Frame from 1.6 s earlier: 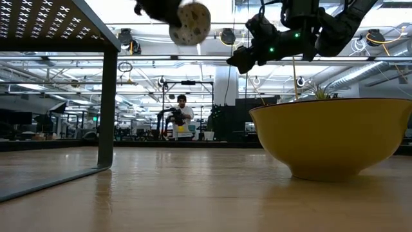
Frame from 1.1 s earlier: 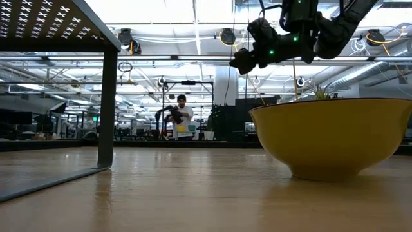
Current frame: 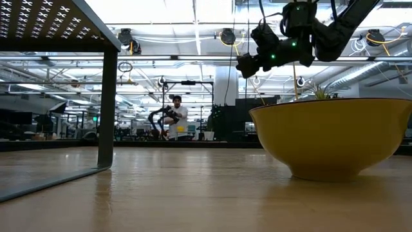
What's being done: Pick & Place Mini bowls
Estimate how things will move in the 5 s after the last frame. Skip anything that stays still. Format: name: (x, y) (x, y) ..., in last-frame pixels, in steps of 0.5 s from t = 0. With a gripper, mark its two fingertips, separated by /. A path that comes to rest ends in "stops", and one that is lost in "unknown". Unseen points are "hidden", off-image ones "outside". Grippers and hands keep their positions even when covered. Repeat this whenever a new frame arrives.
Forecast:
robot's left gripper: outside outside outside outside outside outside outside outside (101, 1)/outside (117, 3)/outside (126, 27)/(127, 22)
robot's right gripper: (239, 69)/(247, 65) (239, 69)/(247, 66) (239, 71)/(247, 67) (239, 71)/(248, 68) (239, 71)/(248, 68) (239, 71)/(248, 68) (239, 73)/(248, 70) (234, 73)/(242, 70) (226, 56)/(234, 57) (249, 37)/(254, 46) (326, 84)/(328, 88)

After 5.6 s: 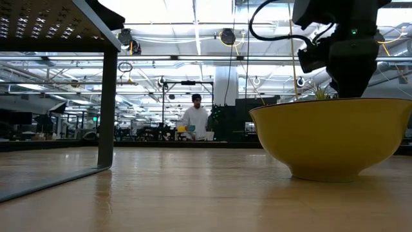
robot's left gripper: (127, 27)/(127, 22) (127, 22)/(128, 18) (131, 21)/(132, 17) (132, 22)/(133, 19) (132, 22)/(133, 18) (132, 22)/(133, 18) (132, 22)/(133, 18) (132, 22)/(133, 18) (132, 20)/(133, 15) (135, 26)/(136, 19) (135, 24)/(137, 19)
robot's right gripper: (346, 106)/(347, 110) (344, 114)/(345, 120) (343, 122)/(345, 127) (343, 122)/(345, 127) (343, 123)/(344, 126) (345, 124)/(346, 126) (353, 126)/(354, 127) (348, 125)/(348, 125) (319, 122)/(319, 122) (270, 110)/(270, 110) (248, 94)/(248, 94)

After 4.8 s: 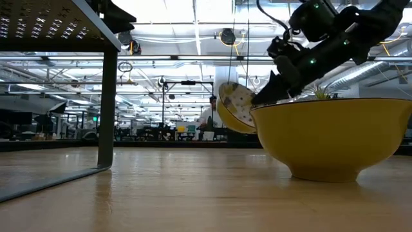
yellow bowl with floral interior: (243, 109) (218, 84) (203, 61) (199, 50) (197, 44) (197, 44) (197, 45) (197, 44) (194, 39) (187, 43) (180, 38)
robot's left gripper: (136, 27)/(137, 21) (137, 27)/(138, 20) (153, 39)/(155, 33) (164, 33)/(165, 29) (169, 43)/(172, 40) (176, 43)/(183, 39) (179, 42)/(184, 39) (173, 44)/(179, 43) (172, 41)/(178, 40) (171, 42)/(176, 41) (167, 41)/(168, 41)
robot's right gripper: (254, 100)/(254, 100) (233, 78)/(233, 78) (216, 55)/(217, 55) (214, 42)/(214, 42) (214, 40)/(214, 40) (214, 40)/(214, 40) (214, 45)/(214, 45) (213, 40)/(213, 40) (209, 35)/(209, 35) (208, 36)/(208, 36) (203, 35)/(203, 35)

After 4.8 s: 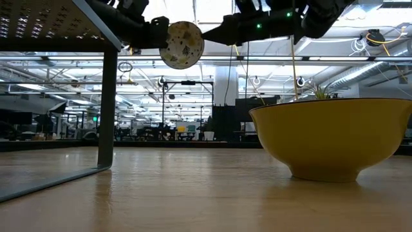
yellow bowl with floral interior: (182, 45) (176, 23) (160, 0) hidden hidden hidden hidden hidden hidden hidden hidden
robot's left gripper: (168, 43)/(168, 42) (162, 25)/(162, 25) outside outside outside outside outside outside outside (152, 24)/(153, 19) (158, 31)/(159, 26)
robot's right gripper: (204, 36)/(204, 36) (202, 47)/(203, 47) (206, 64)/(209, 65) (209, 69)/(211, 69) (211, 72)/(213, 72) (211, 72)/(213, 72) (211, 72)/(213, 72) (211, 72)/(213, 72) (212, 71)/(214, 72) (222, 52)/(221, 55) (271, 62)/(266, 70)

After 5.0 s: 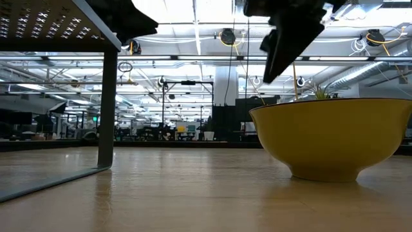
yellow bowl with floral interior: (330, 137) (330, 137) (329, 138) (312, 139) (270, 139) (240, 139) (232, 139) (232, 139) (233, 139) (236, 137) (233, 131)
robot's left gripper: (158, 30)/(158, 25) (161, 35)/(162, 30) (161, 35)/(162, 30) (161, 35)/(162, 30) (161, 36)/(161, 31) (161, 36)/(161, 30) (161, 36)/(161, 30) (159, 41)/(160, 35) stops
robot's right gripper: (269, 59)/(264, 67) (304, 101)/(294, 108) (311, 124)/(301, 129) (294, 129)/(291, 130) (263, 132)/(263, 132) (244, 132)/(244, 132) (225, 125)/(226, 125) (247, 114)/(251, 115) (252, 126)/(261, 131) (256, 135)/(260, 137) (239, 125)/(239, 125)

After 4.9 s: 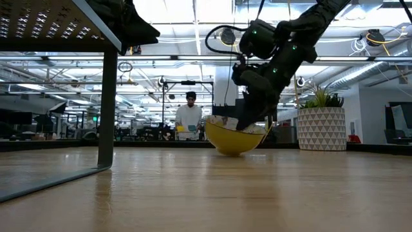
yellow bowl with floral interior: (236, 135) (221, 116) (208, 97) (205, 86) (205, 87) (205, 88) (205, 89) (201, 84) (199, 81) stops
robot's left gripper: (159, 41)/(160, 35) (162, 44)/(163, 38) (177, 58)/(179, 52) (180, 74)/(183, 69) (187, 80)/(191, 77) (186, 82)/(190, 80) (183, 82)/(187, 81) (181, 84)/(185, 83) stops
robot's right gripper: (244, 128)/(245, 129) (216, 104)/(216, 104) (220, 89)/(220, 89) (217, 77)/(217, 77) (217, 78)/(217, 78) (217, 78)/(217, 78) (217, 79)/(217, 79) (213, 71)/(213, 71) (209, 66)/(209, 66) stops

